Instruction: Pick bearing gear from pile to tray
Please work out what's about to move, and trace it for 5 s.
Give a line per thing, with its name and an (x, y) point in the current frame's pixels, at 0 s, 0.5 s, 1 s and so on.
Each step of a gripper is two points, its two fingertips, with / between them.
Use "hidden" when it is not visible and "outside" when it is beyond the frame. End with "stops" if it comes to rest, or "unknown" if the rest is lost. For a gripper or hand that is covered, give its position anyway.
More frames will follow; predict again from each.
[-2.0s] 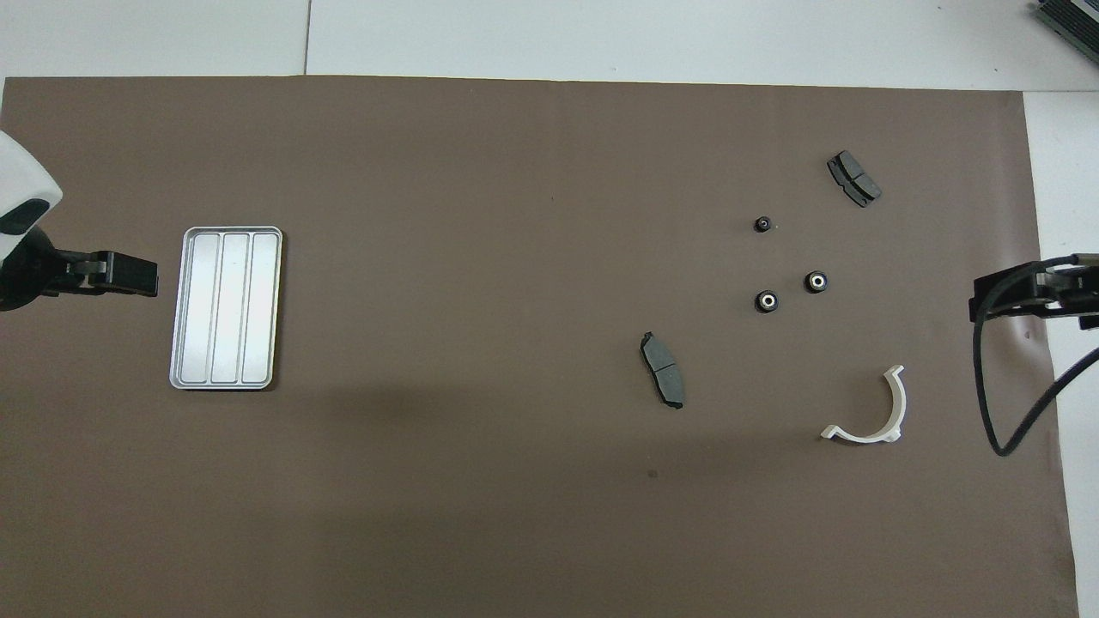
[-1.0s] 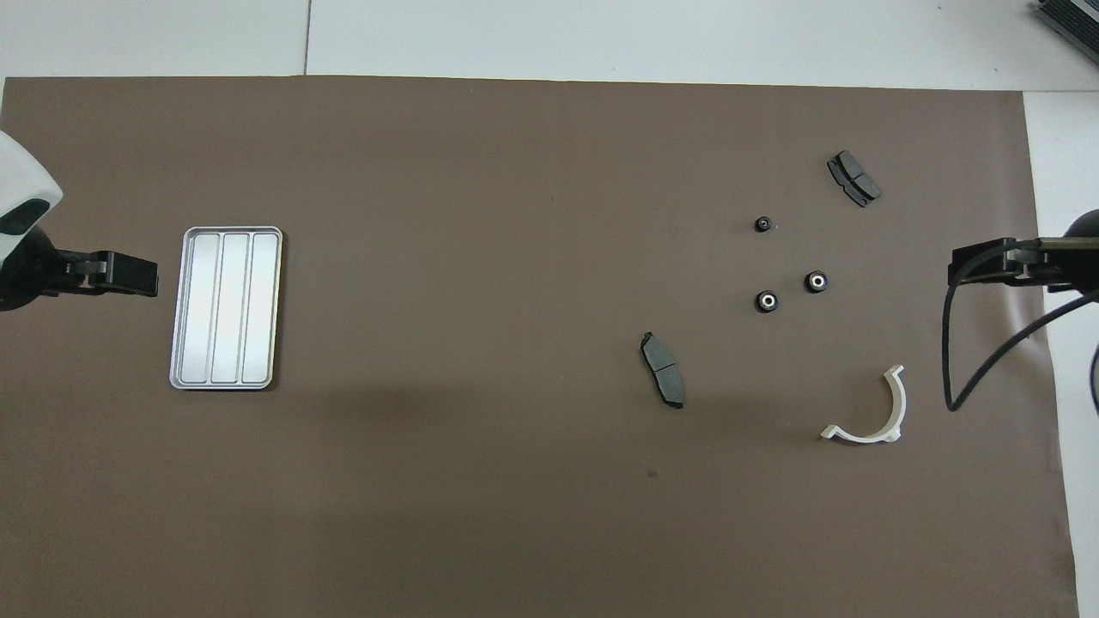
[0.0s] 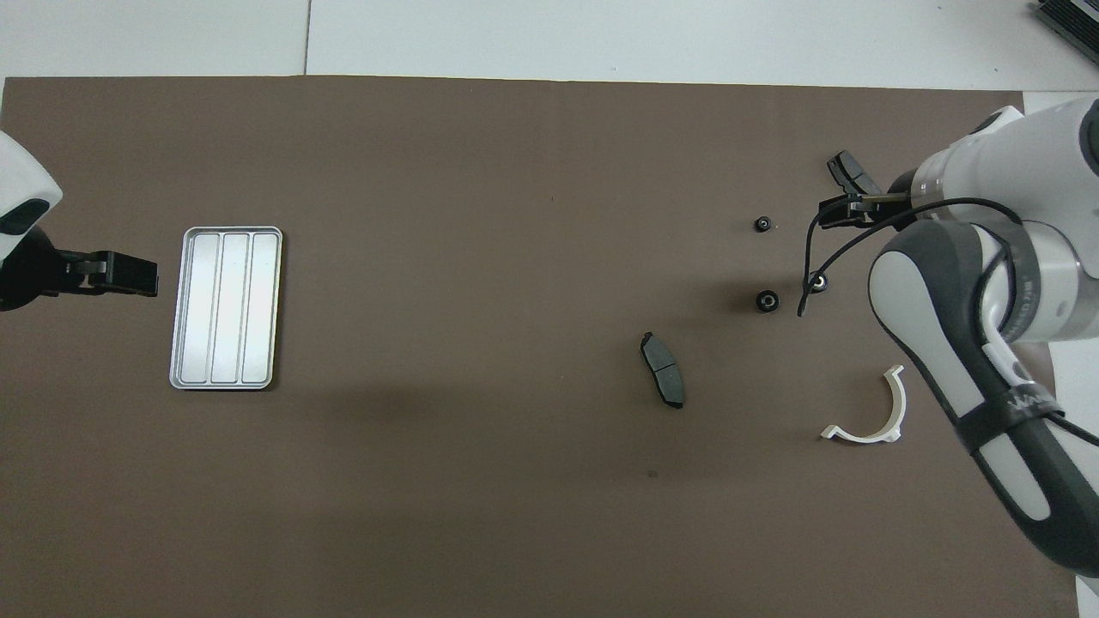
robot's right gripper: (894, 221)/(825, 220) (851, 210)/(788, 211) (832, 205)/(771, 206) (797, 209)/(743, 212) (784, 219)/(745, 221) (783, 224)/(748, 226) (777, 224)/(762, 224) (775, 224)/(761, 225) (714, 230)/(698, 227) (582, 262)/(567, 257) (505, 309)/(491, 304)

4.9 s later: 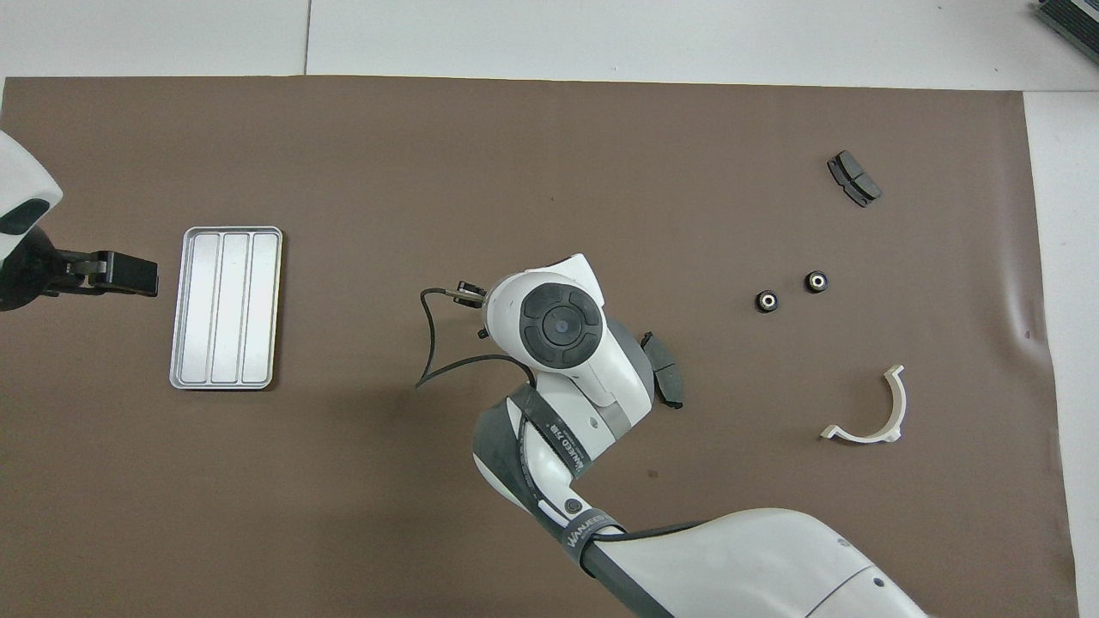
robot's left gripper: (145, 283)/(50, 283) (145, 283)/(50, 283) (145, 283)/(50, 283) (145, 283)/(50, 283) (151, 280)/(56, 279) (256, 283)/(172, 283) (455, 282)/(381, 289) (534, 267)/(469, 274) (530, 264)/(471, 271) (529, 285)/(472, 291) (521, 301)/(489, 304)
robot's right gripper: (506, 306)/(492, 301) (516, 315)/(499, 310) (616, 272)/(556, 251) (774, 235)/(709, 229) (807, 279)/(746, 283) (801, 296)/(748, 298) (789, 306)/(746, 307) (775, 307)/(753, 308) (775, 306)/(754, 307) (790, 278)/(768, 277) (786, 282)/(763, 279)

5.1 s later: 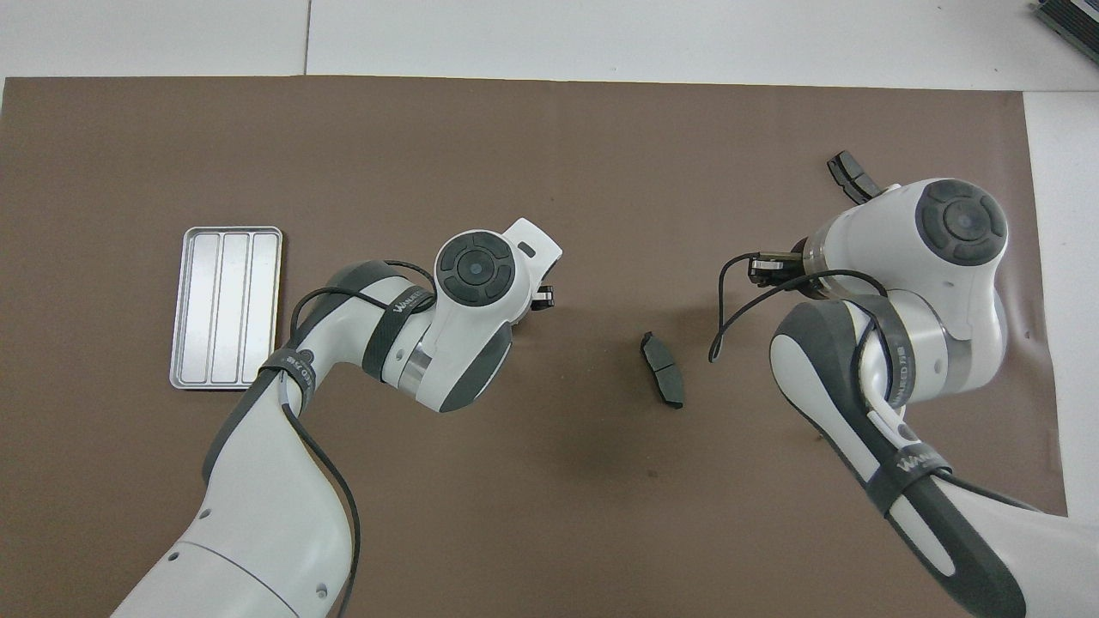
small black bearing gear: hidden hidden hidden hidden (287, 230) (252, 253) (240, 269) (240, 270) hidden (240, 270) (240, 270)
robot's left gripper: (518, 301)/(492, 304) (515, 304)/(492, 306) (515, 307)/(500, 308) (486, 274)/(471, 275) (324, 219)/(308, 220) (239, 246)/(223, 244) (252, 261)/(223, 257) (310, 232)/(268, 231) (476, 258)/(433, 262) (537, 291)/(495, 291) (548, 289)/(507, 289)
robot's right gripper: (786, 282)/(763, 279) (786, 282)/(764, 279) (788, 282)/(765, 279) (760, 282)/(738, 277) (617, 294)/(596, 286) (541, 322)/(522, 314) (565, 318)/(522, 299) (713, 256)/(651, 237) (845, 243)/(782, 254) (854, 266)/(797, 281) (841, 282)/(789, 296)

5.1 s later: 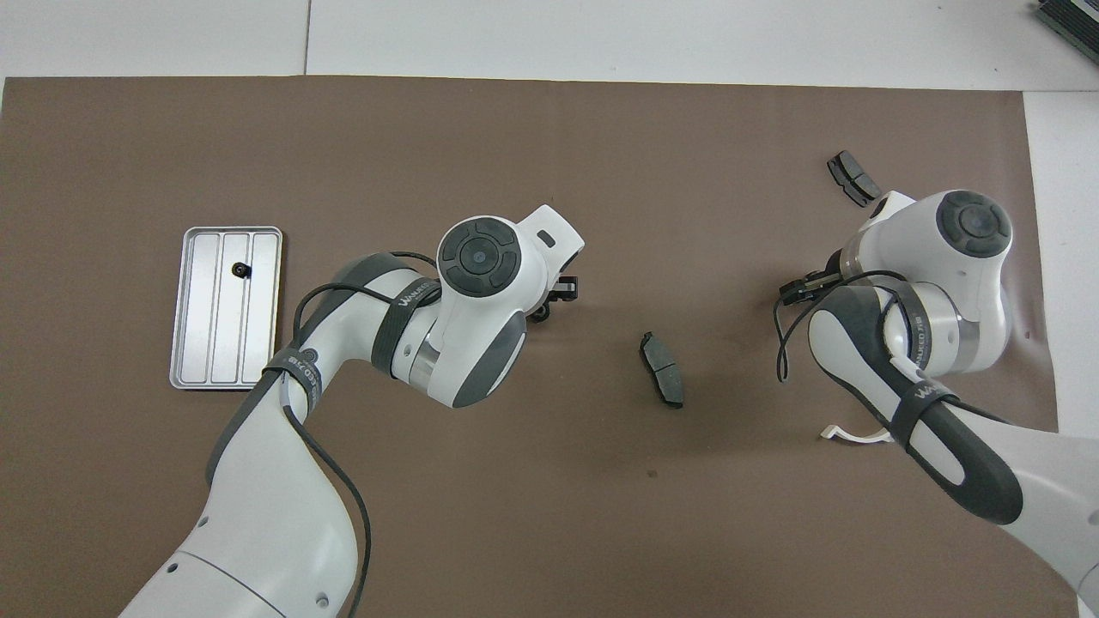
black bearing gear with silver hub: (538, 311) hidden hidden hidden hidden (362, 213) (290, 234) (225, 288) (226, 324) (228, 330) hidden
robot's left gripper: (550, 290)/(508, 290) (558, 306)/(518, 304) (556, 308)/(518, 306) (551, 310)/(524, 308) (548, 310)/(526, 308) (457, 236)/(434, 238) (275, 222)/(252, 221) (216, 291)/(194, 287) (236, 328)/(205, 322) (306, 279)/(248, 276) (468, 290)/(409, 292)
robot's right gripper: (837, 284)/(791, 296) (825, 287)/(798, 294) (822, 287)/(799, 293) (823, 279)/(803, 282) (788, 267)/(765, 265) (717, 275)/(694, 270) (596, 303)/(576, 295) (559, 328)/(538, 319) (601, 307)/(546, 283) (744, 243)/(677, 224) (891, 239)/(811, 222)

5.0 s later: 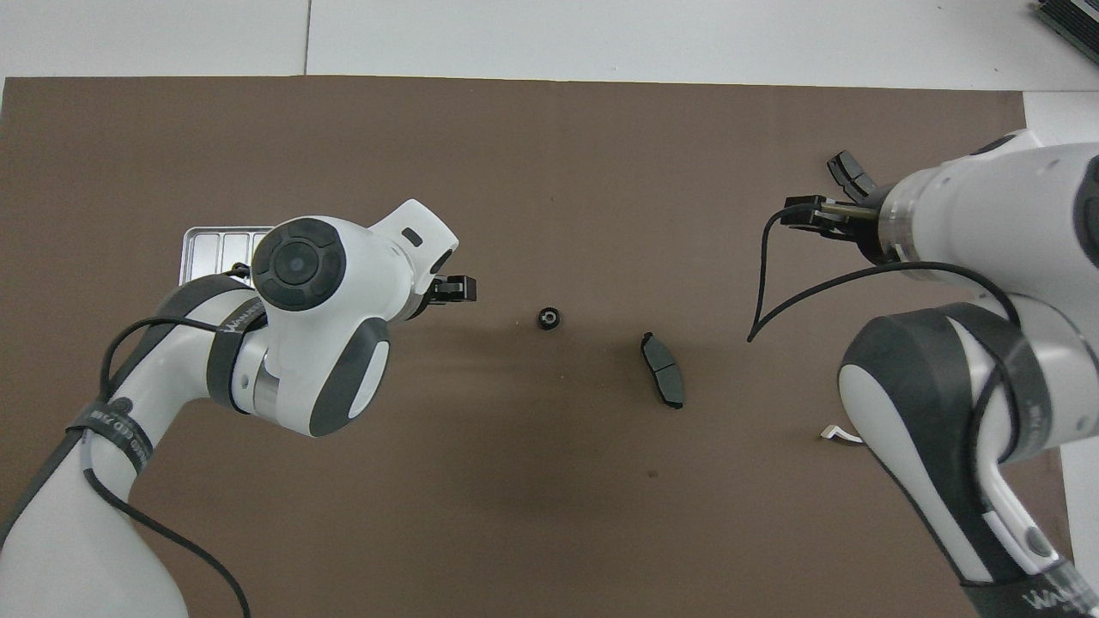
black bearing gear with silver hub: (548, 318) (548, 318) (548, 318) (548, 318) hidden hidden hidden hidden hidden (414, 235) (282, 241)
robot's left gripper: (459, 289)/(400, 291) (543, 279)/(489, 283) (559, 285)/(508, 287) (564, 298)/(517, 300) (568, 300)/(522, 302) (568, 306)/(525, 308) (567, 308)/(527, 309) (565, 310)/(532, 311) (562, 310)/(539, 310) (460, 240)/(437, 243) (285, 224)/(260, 224)
robot's right gripper: (881, 238)/(802, 220) (1007, 250)/(916, 233) (1082, 265)/(987, 255) (1075, 284)/(982, 276) (1075, 289)/(981, 281) (1073, 299)/(979, 291) (1063, 302)/(968, 296) stops

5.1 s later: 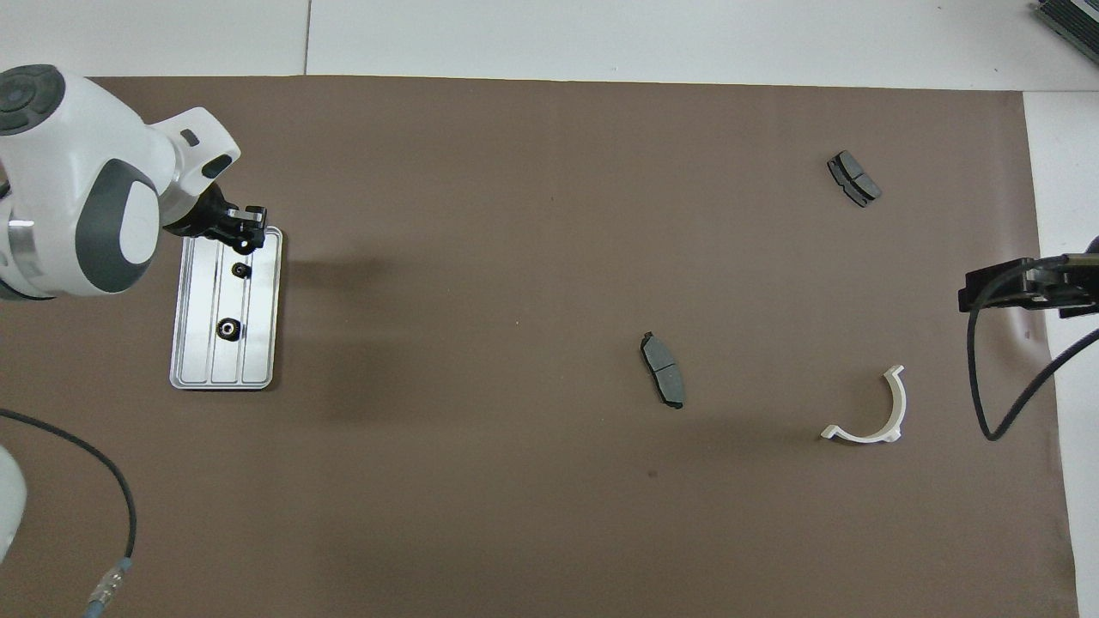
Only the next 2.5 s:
black bearing gear with silver hub: (246, 242) (209, 286) (215, 299) stops
robot's left gripper: (250, 239)/(226, 238) (209, 285)/(186, 282) (222, 276)/(168, 267) (154, 236)/(74, 229) (72, 269)/outside (93, 268)/outside

